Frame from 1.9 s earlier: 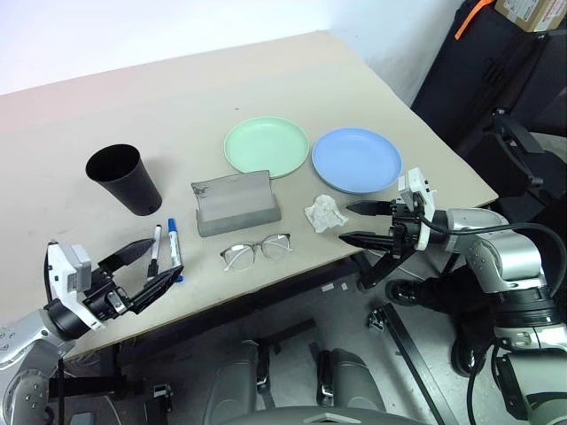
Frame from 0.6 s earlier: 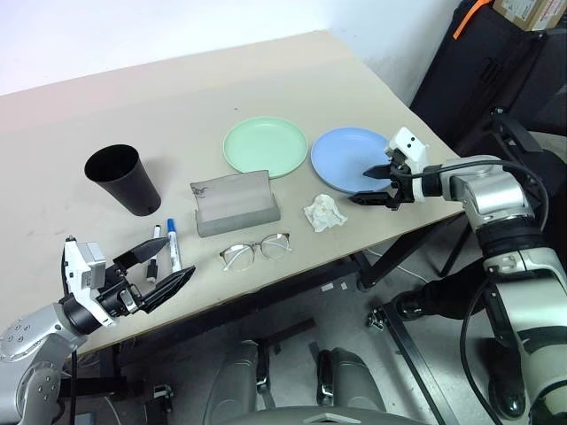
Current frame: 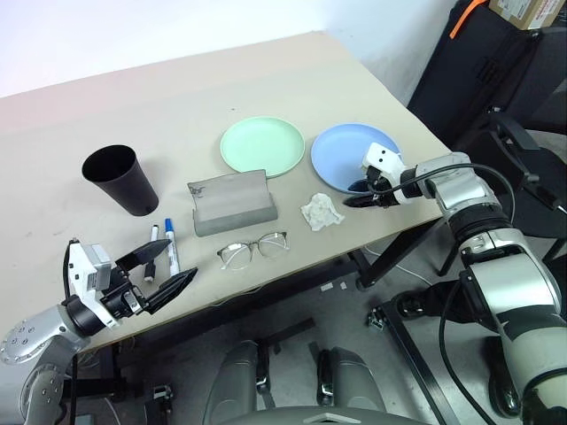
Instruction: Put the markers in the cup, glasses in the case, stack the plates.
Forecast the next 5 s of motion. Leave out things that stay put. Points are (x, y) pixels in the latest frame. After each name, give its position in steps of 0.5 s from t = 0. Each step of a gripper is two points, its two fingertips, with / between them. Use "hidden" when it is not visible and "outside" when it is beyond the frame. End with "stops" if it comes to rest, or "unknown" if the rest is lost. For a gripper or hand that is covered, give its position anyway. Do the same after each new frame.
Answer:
blue plate: (356, 158) (349, 146) (315, 106) (284, 113) (253, 120) (238, 142) (244, 144) stops
crumpled white tissue: (322, 212) (320, 211) (311, 210) (310, 209) (308, 208) (307, 208) (306, 208) (305, 208) (304, 208) (303, 209) (300, 202)
eyeglasses: (253, 250) (252, 250) (244, 251) (242, 251) stops
gray glasses case: (232, 204) (230, 204) (221, 205) stops
black-capped marker: (152, 253) (150, 254) (141, 258) stops
blue-capped marker: (172, 250) (170, 250) (162, 253) stops
left gripper: (171, 239)/(198, 267) (172, 236)/(200, 264) (170, 234)/(201, 261) (167, 238)/(198, 264) (163, 242)/(196, 268) (161, 244)/(195, 270) (160, 241)/(194, 267) (150, 225)/(185, 253) (150, 224)/(184, 251) stops
right gripper: (347, 188)/(343, 203) (339, 167)/(335, 174) (306, 126)/(301, 132) (276, 133)/(272, 139) (246, 140)/(242, 146) (226, 141)/(219, 155) (238, 122)/(222, 148) (287, 115)/(271, 141) (295, 147)/(283, 166) (303, 179)/(296, 191) (304, 192)/(301, 199)

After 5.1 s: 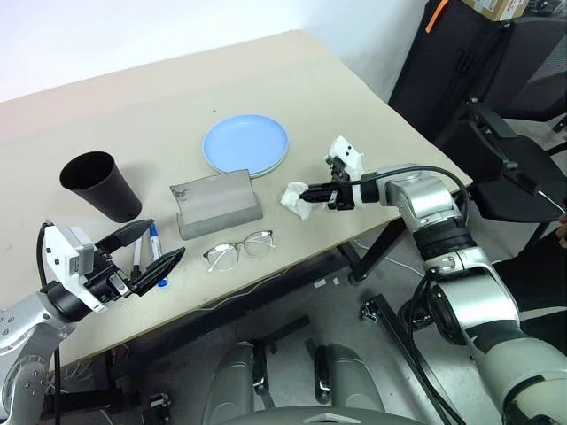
crumpled white tissue: (299, 199) (280, 156) (261, 135) (252, 152) (241, 161) stops
left gripper: (153, 220)/(185, 247) (157, 223)/(189, 251) (155, 228)/(190, 255) (151, 229)/(185, 255) (145, 226)/(179, 252) (144, 223)/(177, 250) (159, 230)/(190, 257) (164, 251)/(193, 282) (166, 253)/(195, 283) (170, 255)/(199, 284) (176, 253)/(204, 281)
right gripper: (303, 189)/(299, 196) (284, 148)/(281, 153) (265, 129)/(261, 134) (263, 117)/(243, 133) (259, 135)/(239, 158) (248, 197)/(246, 227) (252, 228)/(253, 259) (243, 227)/(245, 256) (240, 231)/(244, 260) (239, 236)/(245, 262) (236, 244)/(242, 264)

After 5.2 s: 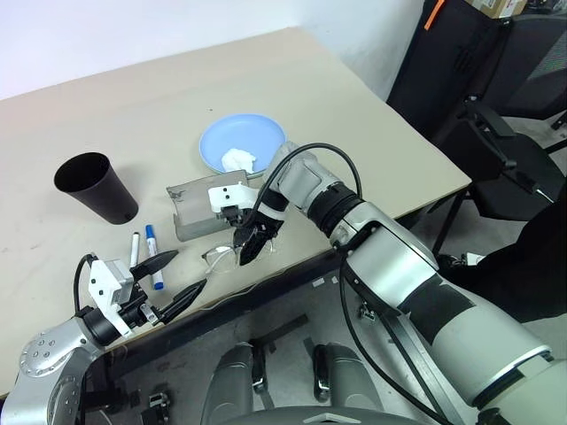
blue plate: (243, 144) (241, 144) (240, 144) (238, 145) (236, 145) (236, 145) (236, 145) (236, 145) (236, 145) (236, 145) (258, 141)
eyeglasses: (239, 252) (236, 253) (233, 218) (214, 199) (199, 201) (203, 213) (206, 216) (206, 217) (206, 217) (206, 217) (224, 208)
gray glasses case: (214, 206) (213, 206) (212, 206) (210, 207) (209, 208) (210, 209) (211, 210) (211, 210) (211, 210) (211, 210) (228, 201)
black-capped marker: (134, 261) (133, 261) (131, 261) (130, 263) (128, 264) (128, 264) (128, 264) (128, 263) (128, 263) (128, 262) (145, 245)
blue-capped marker: (154, 257) (153, 257) (152, 257) (150, 258) (149, 259) (149, 259) (149, 259) (149, 259) (148, 258) (148, 258) (165, 242)
left gripper: (178, 251)/(206, 279) (180, 249)/(208, 278) (176, 252)/(203, 280) (170, 258)/(198, 287) (161, 266)/(191, 294) (153, 271)/(185, 299) (152, 270)/(185, 297) (147, 260)/(181, 287) (137, 247)/(174, 272) (131, 233)/(169, 256) (135, 234)/(172, 257)
right gripper: (235, 247)/(240, 265) (232, 248)/(235, 257) (228, 212)/(231, 219) (210, 196)/(213, 203) (195, 199)/(198, 206) (198, 212)/(201, 219) (203, 208)/(206, 231) (205, 189)/(206, 218) (206, 167)/(204, 186) (208, 147)/(204, 158) (217, 149)/(212, 160)

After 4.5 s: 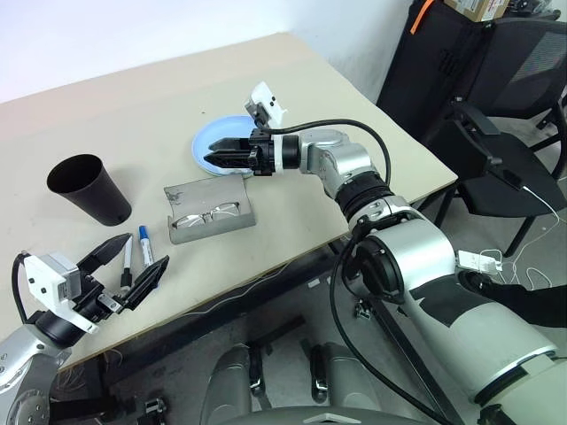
blue plate: (236, 145) (258, 141) (281, 137) (287, 136) (287, 136) (286, 136) (285, 136) (285, 136) (286, 136) (288, 136) (291, 136)
crumpled white tissue: (231, 162) hidden hidden hidden (277, 151) (277, 151) (276, 151) hidden hidden hidden hidden
eyeglasses: (206, 217) (224, 208) (241, 200) (247, 197) (246, 197) (245, 197) (244, 198) hidden hidden hidden hidden
gray glasses case: (211, 210) (228, 201) (246, 193) (251, 190) (250, 189) (250, 189) (248, 192) (246, 196) (246, 202) (248, 204) (251, 203)
black-capped marker: (128, 262) (145, 245) (163, 227) (169, 222) (169, 223) (168, 223) (167, 224) (167, 224) (167, 224) (169, 223) (172, 222)
blue-capped marker: (148, 258) (165, 242) (182, 227) (188, 222) (188, 222) (187, 222) (185, 223) (185, 224) (186, 224) (187, 223) (191, 222)
left gripper: (131, 233)/(169, 256) (135, 234)/(172, 257) (139, 235)/(176, 259) (142, 238)/(177, 261) (145, 239)/(181, 262) (147, 239)/(183, 262) (148, 236)/(183, 259) (144, 232)/(180, 254) (137, 228)/(174, 248) (127, 218)/(169, 232) (127, 213)/(171, 220)
right gripper: (208, 147)/(204, 158) (217, 149)/(212, 160) (226, 151)/(220, 162) (243, 152)/(240, 159) (269, 149)/(267, 157) (282, 155)/(281, 163) (282, 161)/(280, 167) (273, 173)/(271, 178) (259, 190)/(257, 195) (258, 190)/(256, 194) (268, 171)/(267, 176)

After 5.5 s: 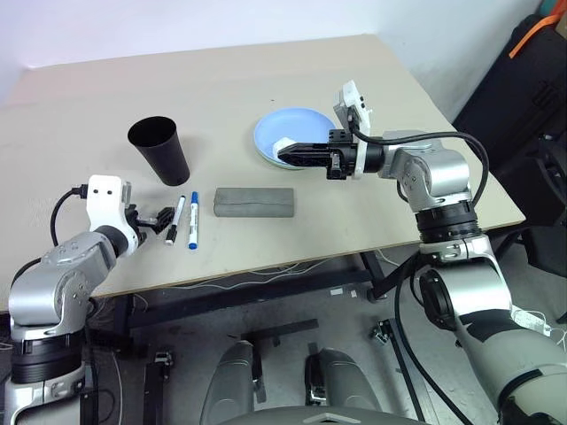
black-capped marker: (175, 220) (176, 220) (177, 220) (177, 220) (176, 214) (175, 160) (163, 88) (144, 87) hidden hidden hidden
left gripper: (127, 207)/(173, 208) (140, 208)/(180, 208) (151, 212)/(183, 212) (163, 217)/(185, 217) (173, 214)/(181, 215) (170, 163)/(178, 165) (159, 88)/(168, 89) (140, 87)/(149, 88) (127, 92)/(150, 95) (120, 100)/(165, 107) (132, 129)/(177, 136)
right gripper: (278, 151)/(277, 157) (284, 147)/(283, 152) (292, 142)/(291, 146) (297, 138)/(297, 142) (296, 140)/(296, 145) (296, 140)/(295, 145) (301, 141)/(300, 145) (307, 141)/(306, 146) stops

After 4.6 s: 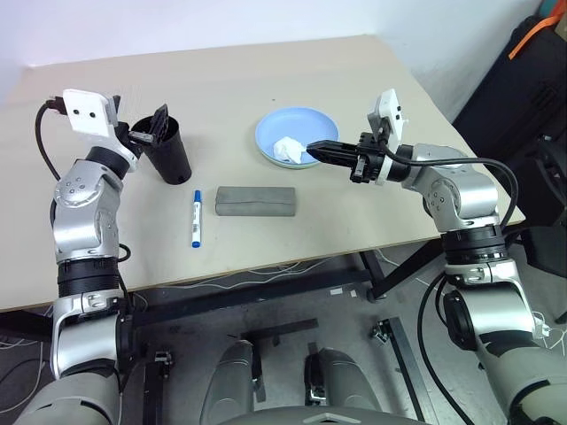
blue-capped marker: (197, 219) (197, 218) (197, 218) (198, 218) (202, 217) (207, 216) (201, 199) (195, 155) (190, 112) (164, 73) (144, 73)
left gripper: (118, 96)/(166, 104) (136, 138)/(179, 144) (154, 180)/(193, 183) (174, 207)/(207, 210) (187, 210)/(210, 212) (199, 214)/(213, 215) (196, 199)/(205, 200) (190, 157)/(200, 159) (184, 115)/(195, 118) (158, 78)/(170, 80) (138, 76)/(150, 79)
right gripper: (307, 146)/(306, 151) (309, 145)/(308, 150) (311, 144)/(310, 148) (314, 144)/(313, 148) (314, 146)/(313, 151) (314, 149)/(313, 153) (314, 151)/(313, 156) (314, 151)/(313, 155) (314, 151)/(313, 155) (318, 149)/(317, 154) (320, 148)/(319, 152)

